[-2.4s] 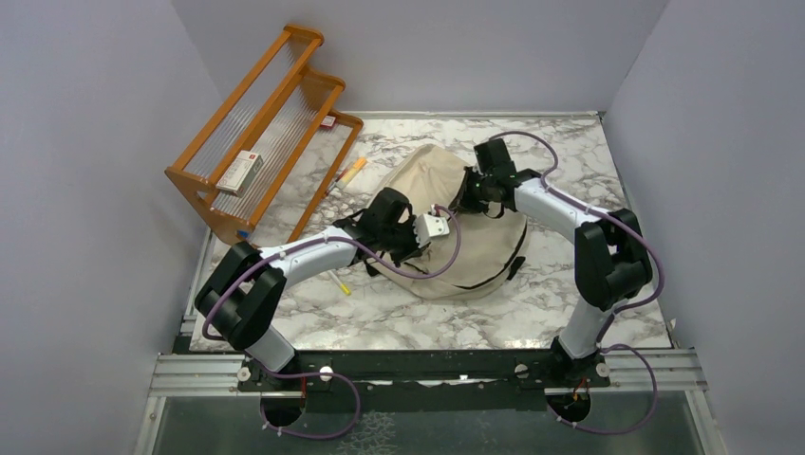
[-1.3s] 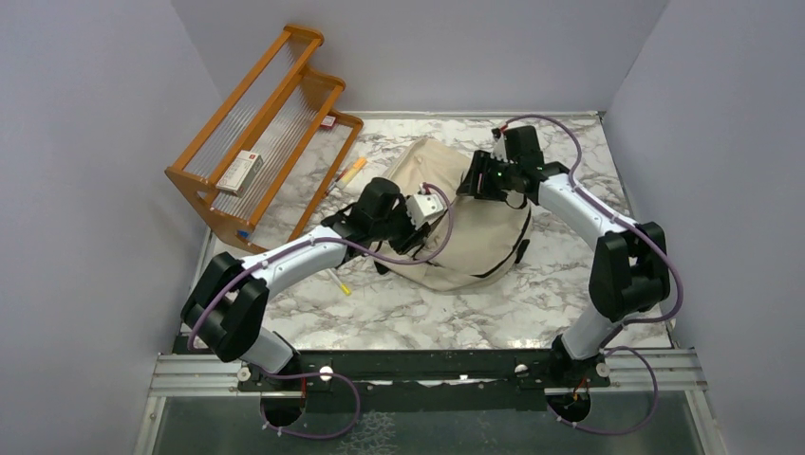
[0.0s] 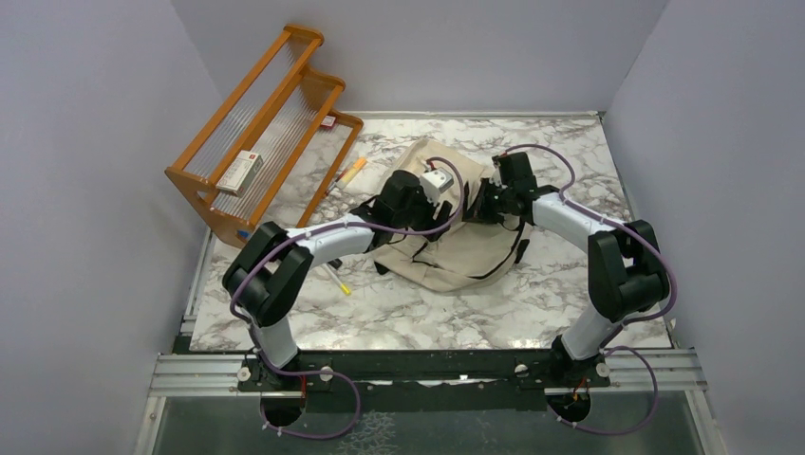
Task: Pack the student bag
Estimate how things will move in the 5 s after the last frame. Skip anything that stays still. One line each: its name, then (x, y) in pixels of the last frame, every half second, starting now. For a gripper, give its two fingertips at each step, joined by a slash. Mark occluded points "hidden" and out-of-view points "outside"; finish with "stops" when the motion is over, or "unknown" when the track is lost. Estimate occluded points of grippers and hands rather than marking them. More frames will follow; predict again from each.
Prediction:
beige backpack: (453, 219) (453, 217) (452, 216) (463, 211) stops
robot's left gripper: (433, 212)/(449, 226) (434, 215)/(437, 218) (433, 196)/(433, 196) (443, 163)/(443, 163) (430, 184)/(442, 193) (368, 164)/(392, 173) (352, 160)/(374, 171) (350, 155)/(371, 165) (345, 165)/(367, 174) stops
robot's right gripper: (465, 218)/(465, 218) (465, 219)/(465, 219) (467, 217)/(467, 217) (495, 196)/(495, 196) (502, 202)/(507, 204) (505, 193)/(516, 197) (501, 195)/(512, 198) (502, 200)/(513, 203) stops

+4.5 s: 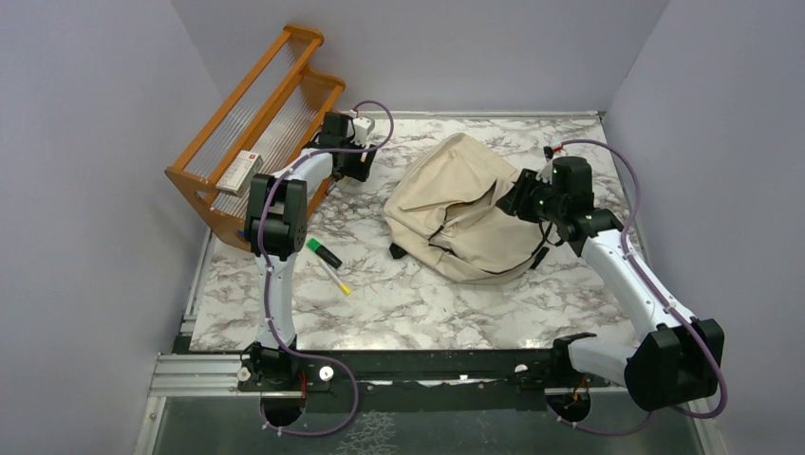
thin red pen: (337, 180) (337, 180) (351, 189) (367, 206) (360, 210) (371, 181) (398, 186) (425, 190) (452, 193) (519, 194) (517, 205)
robot's left gripper: (344, 165)/(365, 175) (344, 171)/(364, 179) (352, 185)/(365, 190) (363, 206)/(375, 212) (359, 216)/(360, 216) (371, 183)/(371, 183) (419, 189)/(419, 189) (437, 195)/(437, 195) (431, 194)/(444, 197) (453, 200)/(465, 210) (450, 203)/(459, 216)
robot's right gripper: (499, 202)/(510, 205) (498, 203)/(509, 206) (497, 203)/(508, 206) (496, 206)/(507, 210) (497, 205)/(508, 208) (483, 185)/(492, 190) (433, 184)/(442, 190) (432, 181)/(438, 185) (445, 177)/(446, 178) (518, 181)/(520, 181) (517, 192)/(519, 193)

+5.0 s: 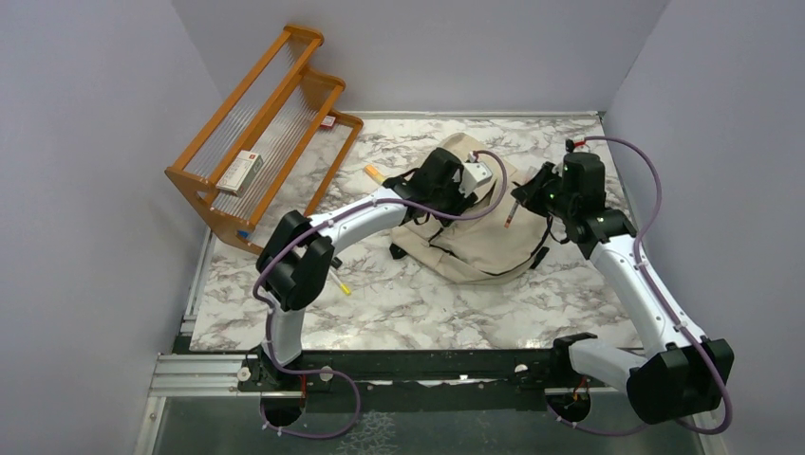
thin red pen: (517, 205) (512, 210) (490, 216) (475, 214) (467, 210) hidden hidden hidden hidden hidden hidden
robot's left gripper: (449, 203)/(459, 216) (450, 201)/(455, 208) stops
robot's right gripper: (517, 192)/(519, 193) (510, 198)/(511, 198) (488, 207)/(489, 208) (472, 208)/(473, 209) (464, 203)/(464, 204) (461, 186)/(462, 188) (446, 183)/(453, 191) (462, 178)/(472, 187) (464, 186)/(475, 194) (473, 183)/(477, 186) (459, 185)/(463, 188)

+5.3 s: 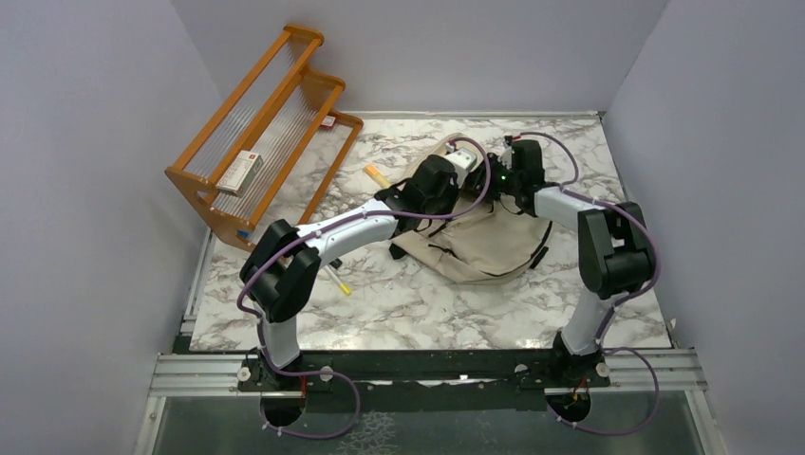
orange highlighter: (379, 177) (379, 177) (379, 177) (379, 177) (379, 177) (379, 177) hidden hidden (420, 176) (426, 176) (441, 176)
robot's left gripper: (454, 202)/(454, 202) (440, 188)/(449, 194) (384, 155)/(406, 158) (366, 170)/(388, 165) (368, 177)/(388, 171) (368, 178)/(376, 176) (358, 185)/(364, 185) (380, 159)/(386, 158) (421, 169)/(426, 168) (426, 171)/(431, 170) (427, 173)/(442, 172)
robot's right gripper: (458, 184)/(463, 188) (491, 184)/(499, 188) (496, 193)/(505, 197) (497, 205)/(506, 209) (496, 208)/(505, 212) (496, 210)/(504, 214) (489, 208)/(497, 211) (453, 184)/(460, 188) (426, 185)/(434, 189) (423, 183)/(427, 186) (437, 182)/(440, 184)

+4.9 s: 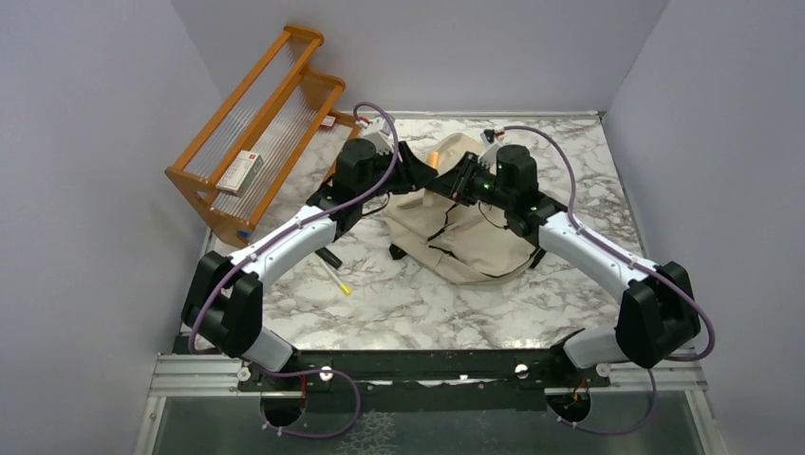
orange highlighter: (430, 177) (524, 175) (533, 190) (515, 202) (494, 210) (483, 219) (474, 205) hidden hidden hidden hidden
robot's left gripper: (427, 173)/(437, 172) (436, 169)/(454, 175) (455, 196)/(473, 211) (450, 185)/(464, 198) (456, 193)/(457, 193) (461, 194)/(461, 194) (467, 194)/(467, 194) (466, 192)/(466, 192) (461, 193)/(461, 193) (457, 192)/(457, 192) (424, 187)/(435, 191)
robot's right gripper: (429, 183)/(432, 185) (519, 175)/(522, 178) (526, 201)/(528, 204) (517, 208)/(520, 211) (491, 214)/(493, 217) (479, 222)/(481, 225) (472, 205)/(474, 208) (455, 192)/(456, 194) (440, 196)/(445, 201) (461, 193)/(470, 197) (482, 204)/(493, 207)

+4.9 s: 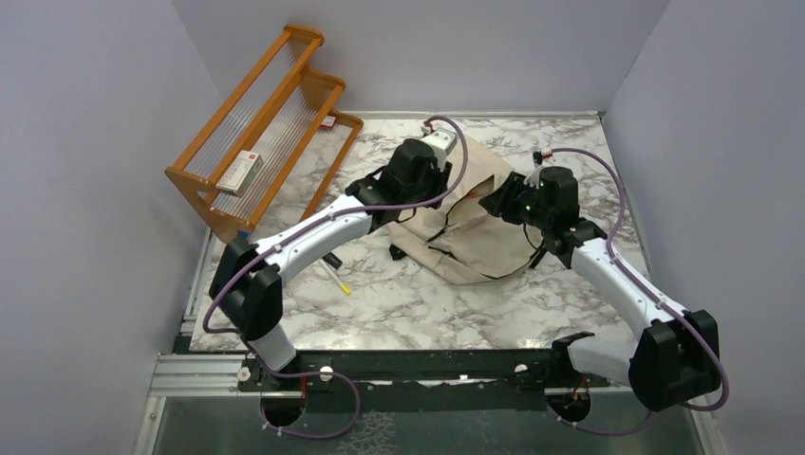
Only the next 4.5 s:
black marker with green cap: (324, 253) (324, 253) (324, 253) (324, 253) (324, 253) (324, 254) (346, 221) (399, 205) (409, 205) (414, 204)
robot's left gripper: (436, 186)/(446, 191) (357, 218)/(372, 215) (314, 241)/(336, 230) (311, 252)/(332, 239) (310, 256)/(327, 245) (316, 248)/(323, 243) (339, 213)/(347, 210) (395, 195)/(402, 192) (407, 195)/(414, 193) (406, 196)/(420, 193)
robot's right gripper: (481, 201)/(491, 204) (485, 204)/(495, 207) (485, 205)/(495, 208) (485, 205)/(495, 208) (485, 206)/(495, 209) (486, 206)/(496, 209) (464, 188)/(472, 189) (413, 215)/(421, 215) (409, 217)/(415, 218) (415, 215)/(418, 215)

